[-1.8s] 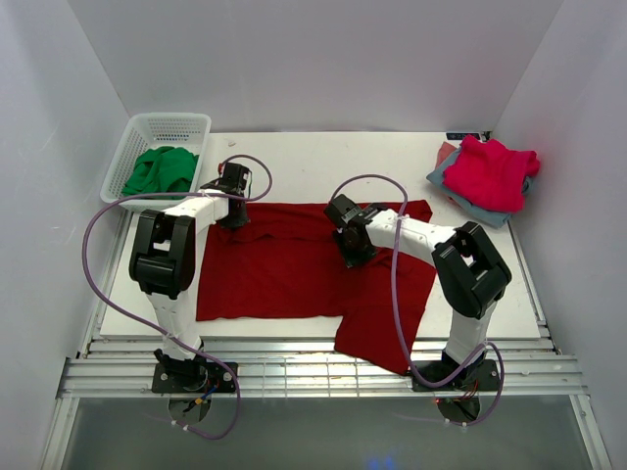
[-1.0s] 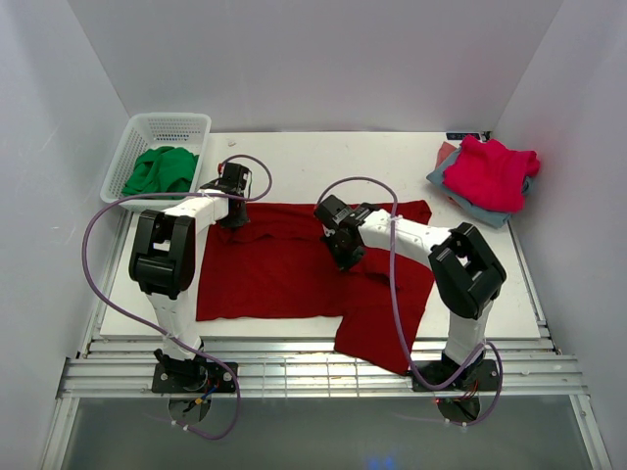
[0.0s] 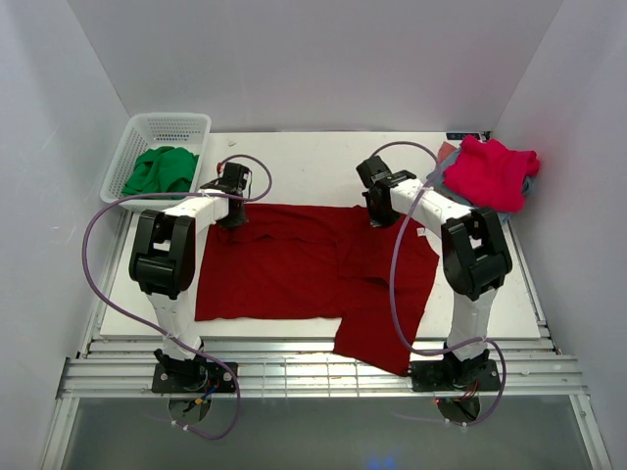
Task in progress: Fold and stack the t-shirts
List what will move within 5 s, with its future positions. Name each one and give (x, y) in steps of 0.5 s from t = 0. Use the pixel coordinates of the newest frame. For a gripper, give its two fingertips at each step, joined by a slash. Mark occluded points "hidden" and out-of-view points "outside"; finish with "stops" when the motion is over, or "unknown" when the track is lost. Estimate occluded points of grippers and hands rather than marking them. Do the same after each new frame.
robot's left gripper: (231, 225)/(231, 225) (224, 225)/(224, 225) (183, 238)/(183, 238) (205, 195)/(205, 195) (226, 195)/(233, 192) (229, 200)/(234, 198) (228, 203)/(228, 203) (217, 198)/(217, 198) (203, 198)/(205, 197) (202, 188)/(210, 186) (243, 218)/(252, 216)
robot's right gripper: (382, 227)/(382, 227) (387, 227)/(387, 227) (394, 224)/(394, 224) (395, 224)/(395, 224) (395, 224)/(395, 224) (395, 224)/(395, 224) (395, 224)/(395, 224) (395, 224)/(395, 224) (395, 224)/(395, 224) (395, 224)/(395, 224) (406, 232)/(414, 231)

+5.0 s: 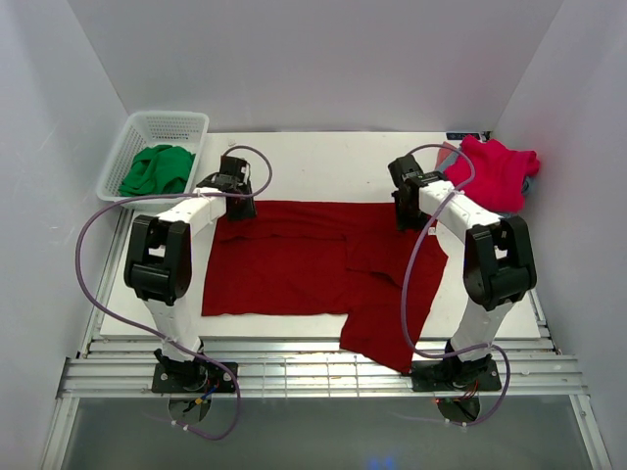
dark red t-shirt: (326, 269) (326, 267) (326, 254) (329, 224) (331, 219) stops
robot's left gripper: (242, 218)/(252, 216) (238, 226)/(245, 224) (238, 212)/(244, 211) (241, 190)/(247, 189) (226, 167)/(240, 164) (212, 257)/(226, 255) (209, 262)/(225, 260) (208, 266)/(224, 264) (208, 266)/(224, 264) (215, 265)/(216, 265) (215, 257)/(215, 257)
robot's right gripper: (406, 232)/(414, 231) (410, 244)/(410, 244) (409, 231)/(409, 231) (405, 198)/(405, 198) (400, 170)/(415, 168) (392, 274)/(408, 272) (399, 293)/(416, 293) (405, 308)/(422, 308) (402, 300)/(419, 300) (406, 296)/(406, 296) (406, 266)/(406, 266)

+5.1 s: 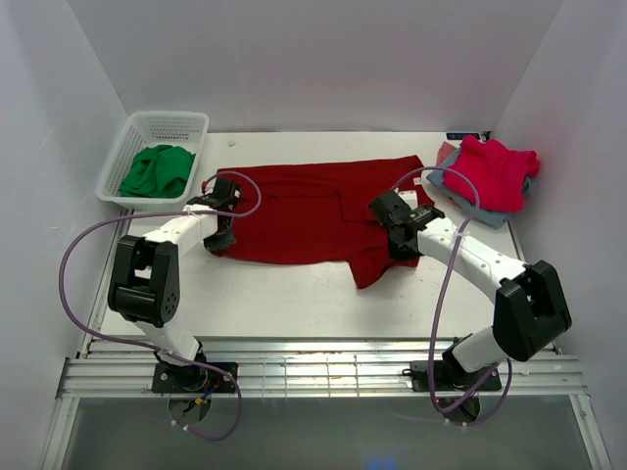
dark red t-shirt: (328, 213) (319, 201) (317, 194) (316, 193) stops
robot's left gripper: (215, 249)/(215, 249) (211, 224)/(211, 224) (214, 195)/(214, 195) (209, 200)/(209, 200) (208, 193)/(208, 193) (209, 189)/(212, 189) (191, 143)/(206, 135) (289, 191)/(303, 190) (294, 208)/(307, 207) stops
robot's right gripper: (407, 256)/(407, 256) (409, 209)/(409, 209) (405, 172)/(405, 172) (406, 176)/(406, 176) (410, 176)/(410, 176) (405, 178)/(409, 177) (399, 152)/(416, 151) (356, 195)/(368, 192) (359, 202)/(370, 200) (362, 205)/(369, 203) (368, 186)/(368, 186)

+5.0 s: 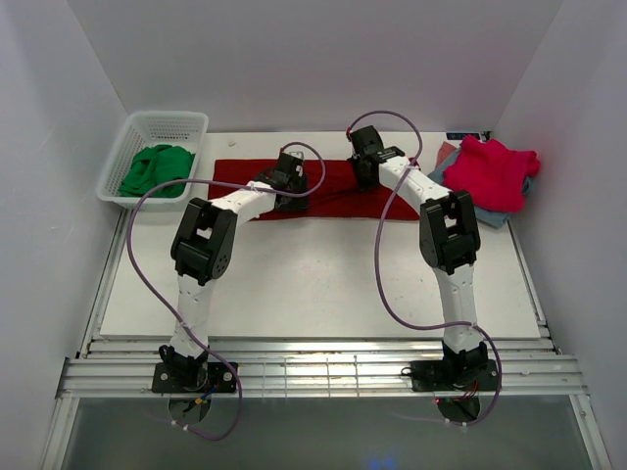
dark red t-shirt: (315, 189) (315, 191) (313, 195) (315, 206) (314, 210) (320, 222) stops
robot's left gripper: (295, 209)/(307, 209) (295, 211)/(306, 210) (292, 215)/(304, 215) (308, 229)/(321, 231) (300, 236)/(313, 238) (292, 244)/(305, 246) (298, 226)/(315, 228) (340, 234)/(347, 235) (353, 253)/(359, 255) (346, 265)/(351, 267) (346, 265)/(351, 267)
robot's right gripper: (368, 186)/(368, 186) (364, 181)/(370, 179) (372, 152)/(381, 151) (376, 186)/(377, 186) (379, 219)/(379, 219) (380, 243)/(380, 243) (374, 220)/(377, 220) (363, 212)/(372, 210) (369, 207)/(378, 205) (365, 207)/(371, 206) (365, 207)/(365, 207)

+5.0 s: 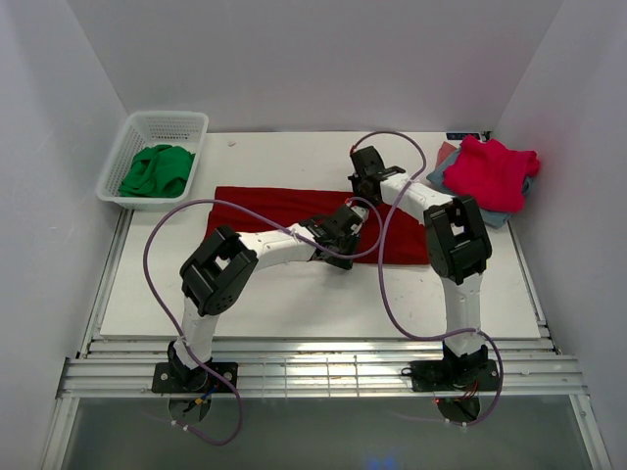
robot's left gripper: (346, 265)/(351, 267) (346, 265)/(350, 267) (347, 265)/(351, 267) (346, 265)/(350, 267) (346, 265)/(350, 267) (346, 265)/(350, 267) (345, 266)/(349, 267) (344, 265)/(349, 266) (320, 206)/(337, 210) (250, 239)/(250, 239) (245, 249)/(245, 249)
robot's right gripper: (364, 206)/(364, 206) (357, 182)/(357, 182) (360, 194)/(369, 192) (359, 199)/(366, 197) (358, 202)/(365, 201) (362, 208)/(362, 208) (356, 196)/(356, 196) (354, 195)/(357, 195) (387, 184)/(387, 184) (397, 249)/(397, 249) (395, 256)/(395, 256)

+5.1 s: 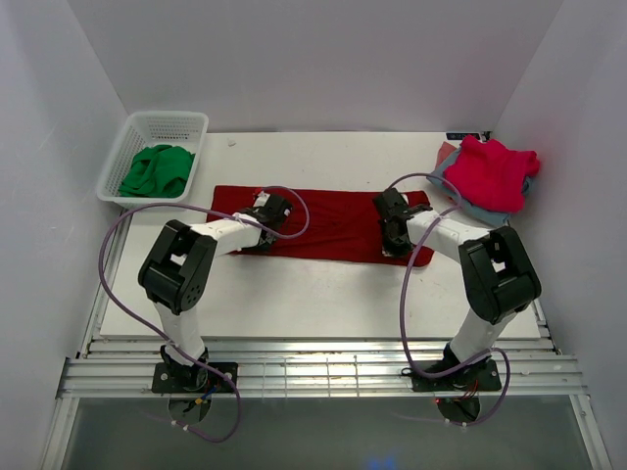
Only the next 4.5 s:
dark red t-shirt: (318, 225) (302, 217) (305, 226) (305, 234) (303, 240) (299, 239) (299, 239) (298, 239) (301, 239) (312, 236)
robot's left gripper: (244, 248)/(244, 248) (245, 257)/(245, 257) (274, 276)/(274, 276) (313, 300)/(313, 300) (340, 286)/(340, 286) (297, 260)/(297, 260) (268, 296)/(268, 296) (266, 316)/(266, 316) (277, 322)/(277, 322) (318, 316)/(318, 316)
robot's right gripper: (395, 255)/(395, 255) (386, 222)/(386, 222) (371, 191)/(371, 191) (367, 196)/(367, 196) (350, 190)/(350, 190) (350, 187)/(350, 187) (358, 182)/(358, 182) (359, 197)/(359, 197) (354, 191)/(354, 191) (351, 187)/(351, 187)

